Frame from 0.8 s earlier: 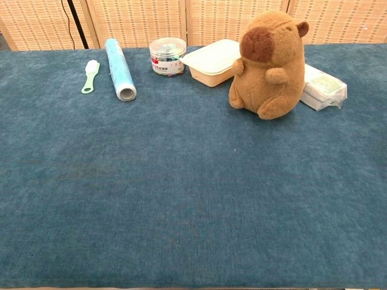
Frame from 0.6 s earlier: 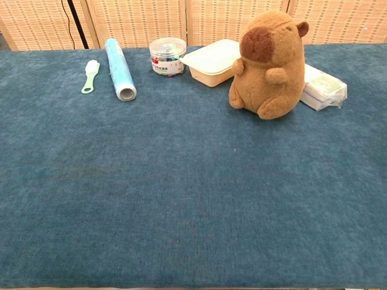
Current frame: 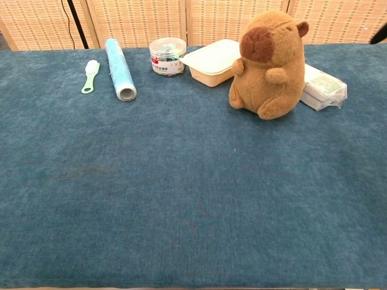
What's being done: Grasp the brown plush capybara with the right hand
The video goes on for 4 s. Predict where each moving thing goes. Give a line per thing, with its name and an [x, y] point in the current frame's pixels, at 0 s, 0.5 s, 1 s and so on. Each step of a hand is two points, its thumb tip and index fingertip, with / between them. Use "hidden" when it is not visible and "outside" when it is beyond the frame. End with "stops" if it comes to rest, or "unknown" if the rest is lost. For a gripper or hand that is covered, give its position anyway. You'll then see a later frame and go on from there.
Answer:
right robot hand: [386, 94]/[371, 42] [339, 95]/[320, 49] [300, 91]/[282, 56] [284, 85]/[268, 62] [278, 87]/[262, 67] [278, 86]/[263, 68] [279, 84]/[266, 70] [276, 81]/[267, 73] [275, 80]/[269, 74]

